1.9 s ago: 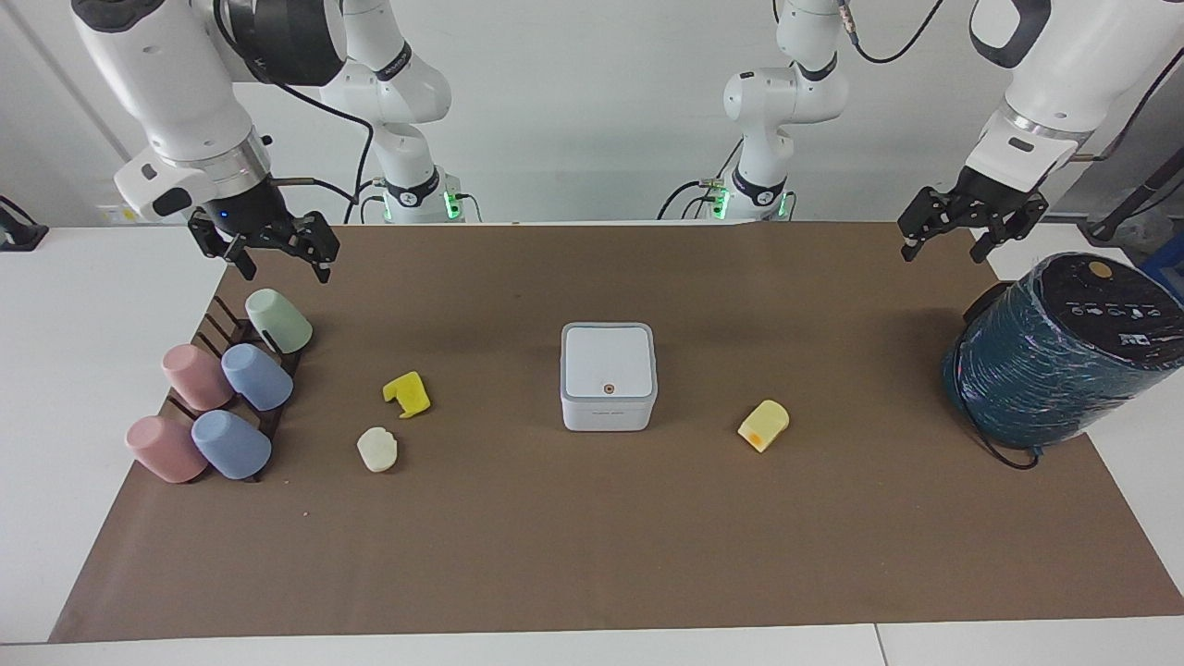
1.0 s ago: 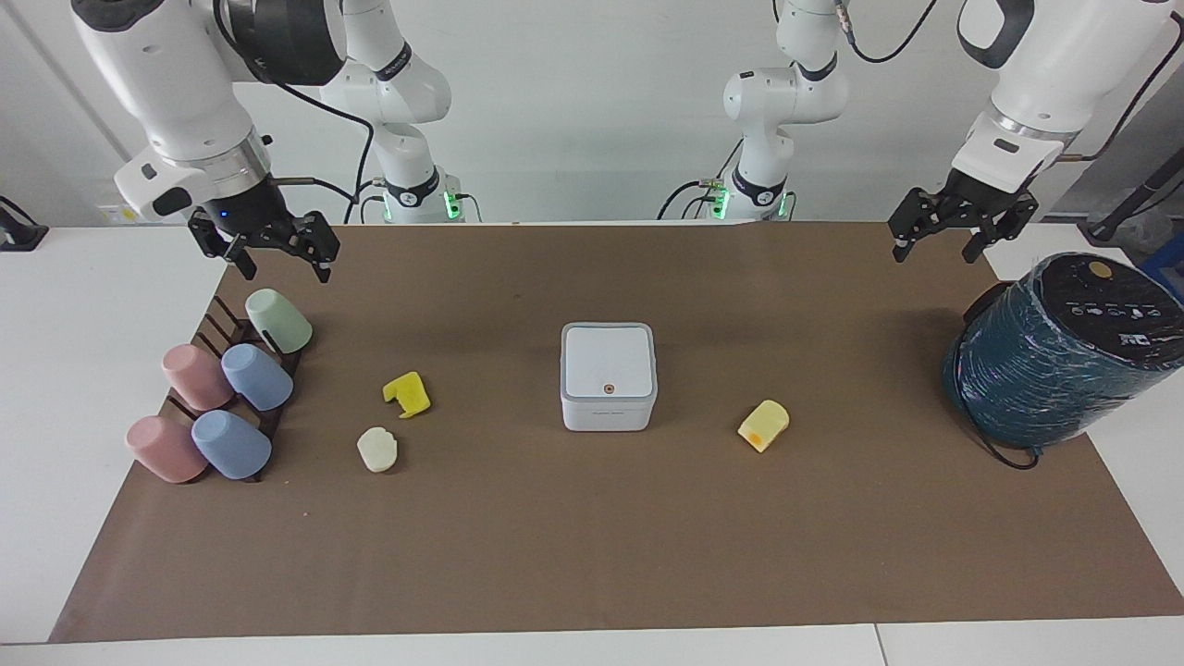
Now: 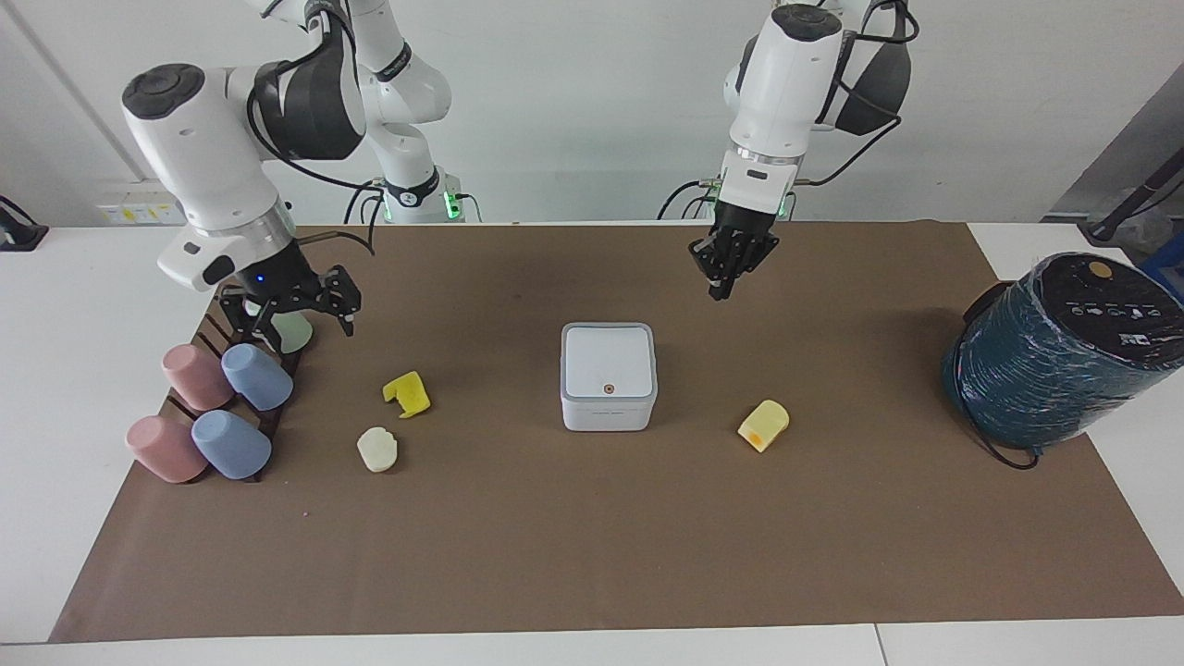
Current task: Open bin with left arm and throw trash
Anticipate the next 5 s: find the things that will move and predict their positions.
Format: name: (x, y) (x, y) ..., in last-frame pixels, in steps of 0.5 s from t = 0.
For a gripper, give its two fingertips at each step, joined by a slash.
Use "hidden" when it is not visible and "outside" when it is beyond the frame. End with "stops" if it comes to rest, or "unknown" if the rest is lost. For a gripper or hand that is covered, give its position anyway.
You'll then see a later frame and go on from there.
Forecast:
off-white sponge piece: (377, 448) (377, 448) (377, 448) (376, 451) (377, 453) (406, 433) (514, 407) (594, 385) (606, 379) stops
robot's left gripper: (716, 298)/(723, 296) (653, 363)/(658, 361) (626, 384)/(630, 383) (609, 379)/(615, 378) (623, 373)/(631, 370) (699, 362)/(708, 358) (746, 381)/(774, 370) (760, 390)/(812, 382) (753, 407)/(806, 406) (753, 431)/(805, 432) (747, 428)/(799, 431)
robot's right gripper: (279, 343)/(346, 331) (311, 438)/(372, 415) (337, 467)/(390, 439) (351, 474)/(398, 446) (376, 463)/(390, 455) (396, 435)/(404, 433) (519, 408)/(526, 408) (606, 384)/(612, 384) (599, 378)/(631, 382) (594, 371)/(641, 375) (493, 395)/(547, 399)

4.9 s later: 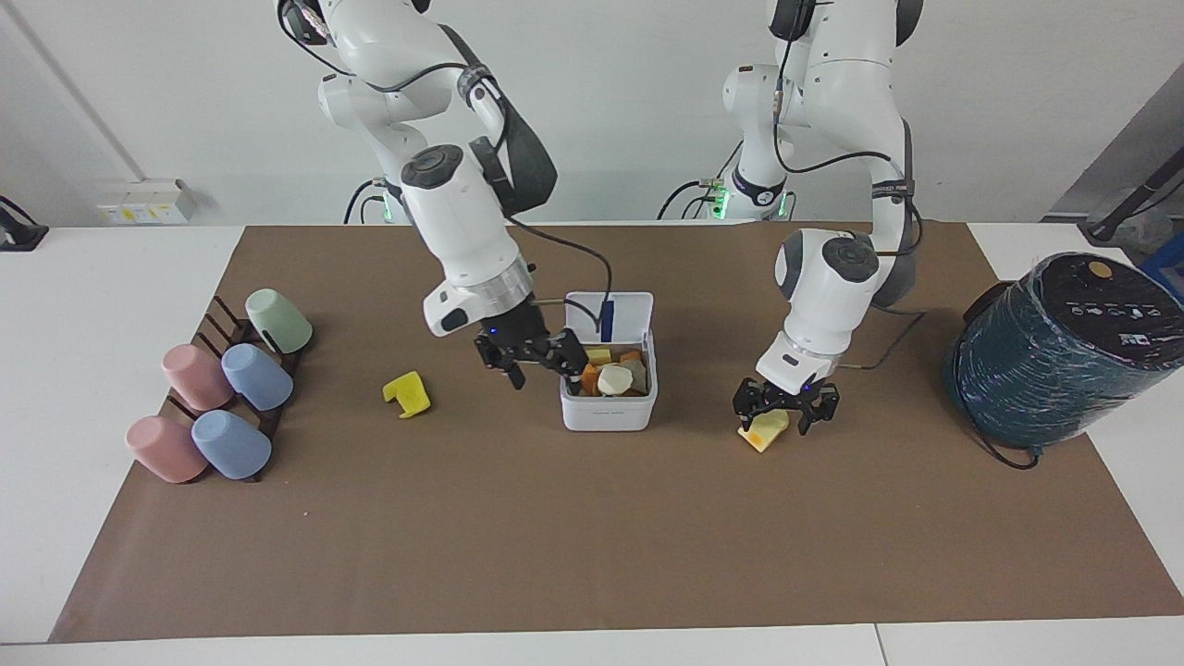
bright yellow sponge piece: (407, 392) (407, 392) (407, 394) (403, 398) (453, 383) (559, 373) (609, 367) (626, 374) (635, 379) stops
pale yellow sponge with orange spot: (764, 426) (764, 426) (762, 427) (762, 433) (782, 418) (824, 389) (843, 355) (839, 341) (791, 338) (703, 349) (650, 365)
robot's left gripper: (748, 429)/(801, 432) (742, 423)/(794, 427) (747, 427)/(784, 431) (760, 430)/(768, 431) (776, 416)/(782, 416) (823, 383)/(830, 383) (841, 347)/(848, 346) (847, 333)/(854, 333) (802, 331)/(809, 330) (692, 347)/(699, 346) (640, 363)/(646, 362)
robot's right gripper: (522, 386)/(574, 391) (376, 421)/(431, 411) (380, 403)/(429, 388) (399, 403)/(415, 398) (437, 388)/(438, 388) (563, 378)/(564, 378) (603, 367)/(617, 370) (586, 359)/(626, 368) (487, 384)/(540, 390) (356, 349)/(418, 359) (303, 283)/(368, 295)

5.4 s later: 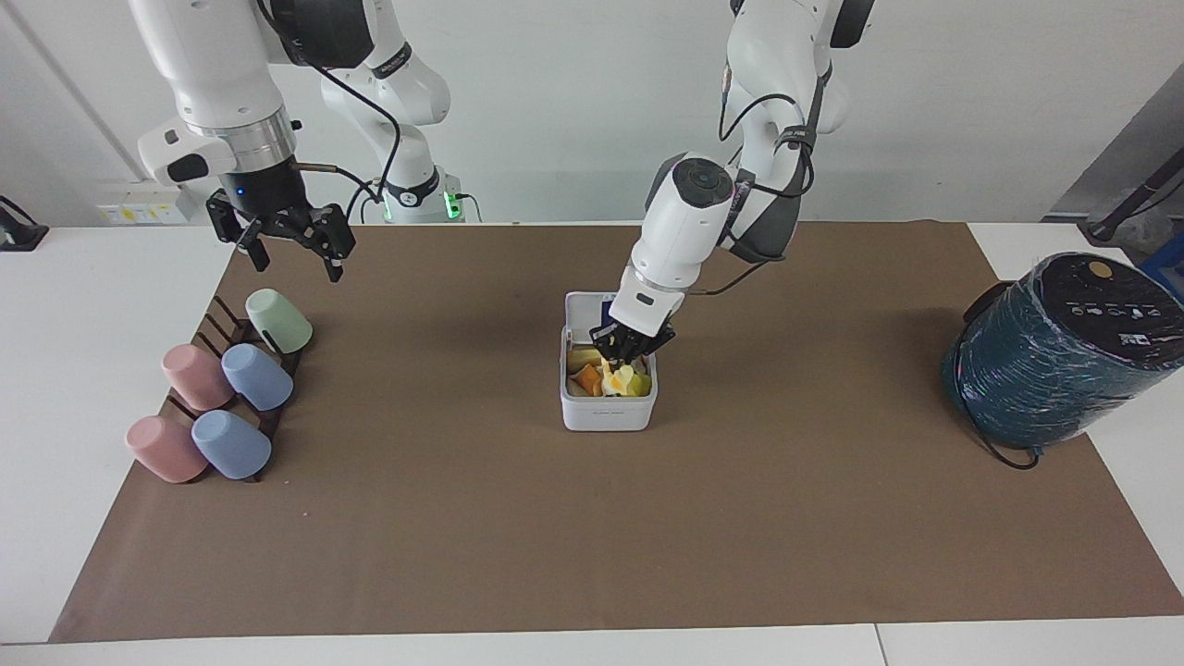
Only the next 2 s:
pale yellow sponge with orange spot: (618, 376) (608, 377) (598, 376) (589, 368) (585, 364)
robot's left gripper: (615, 372)/(621, 371) (601, 374)/(607, 373) (593, 372)/(628, 365) (610, 360)/(660, 349) (687, 343)/(739, 329)
robot's right gripper: (266, 267)/(334, 277) (236, 258)/(301, 266) stops

